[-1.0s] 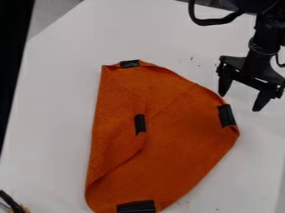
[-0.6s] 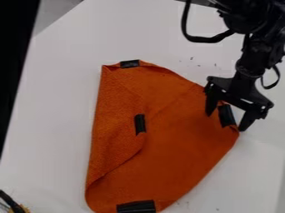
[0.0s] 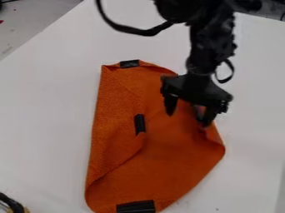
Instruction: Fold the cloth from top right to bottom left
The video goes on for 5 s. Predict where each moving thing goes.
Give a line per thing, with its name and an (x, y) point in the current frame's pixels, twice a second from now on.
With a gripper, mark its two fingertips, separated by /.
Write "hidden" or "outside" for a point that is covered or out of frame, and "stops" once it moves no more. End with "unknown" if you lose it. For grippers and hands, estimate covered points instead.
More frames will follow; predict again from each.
black robot gripper: (170, 115)/(204, 125) (138, 130)/(173, 137) (144, 111)/(179, 123) (178, 82)/(215, 97) (184, 88)/(222, 100) (147, 121)/(182, 123) (138, 127)/(165, 128) (135, 127)/(154, 128) (140, 125)/(147, 125) (140, 122)/(146, 122) (94, 124)/(100, 124)

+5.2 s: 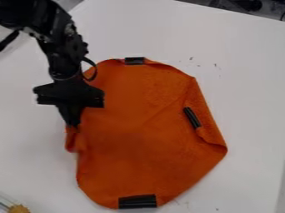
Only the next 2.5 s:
orange cloth with black taped corners: (146, 131) (126, 132) (117, 132) stops
black robot gripper: (71, 125)/(77, 125) (49, 126)/(57, 128) (9, 117)/(41, 122) (8, 112)/(40, 118) (7, 107)/(39, 114) (6, 104)/(39, 111)

